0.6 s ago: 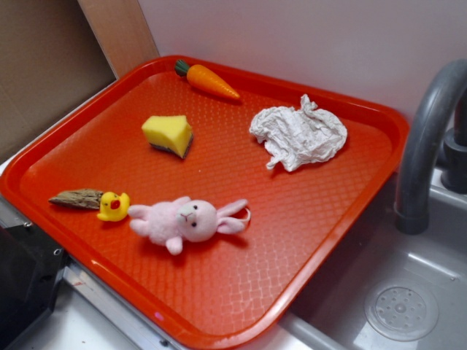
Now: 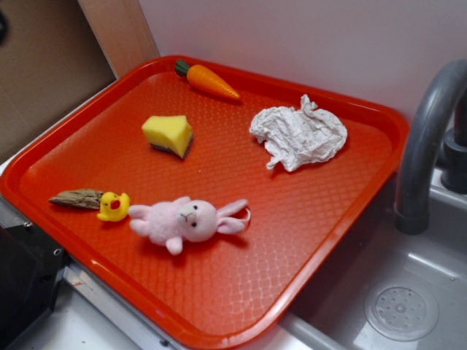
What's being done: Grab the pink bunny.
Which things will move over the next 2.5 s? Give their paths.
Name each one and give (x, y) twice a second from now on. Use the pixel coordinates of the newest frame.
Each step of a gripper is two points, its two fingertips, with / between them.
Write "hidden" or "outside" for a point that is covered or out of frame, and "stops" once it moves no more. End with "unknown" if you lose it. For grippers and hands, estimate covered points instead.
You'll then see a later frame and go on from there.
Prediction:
pink plush bunny: (185, 222) (185, 222) (185, 222) (183, 221) (177, 215) (153, 123)
robot's right gripper: outside/(8, 43) (137, 101)/(131, 156) (176, 168)/(155, 225) (201, 207)/(183, 259) (194, 213)/(190, 250) (152, 105)/(173, 131)

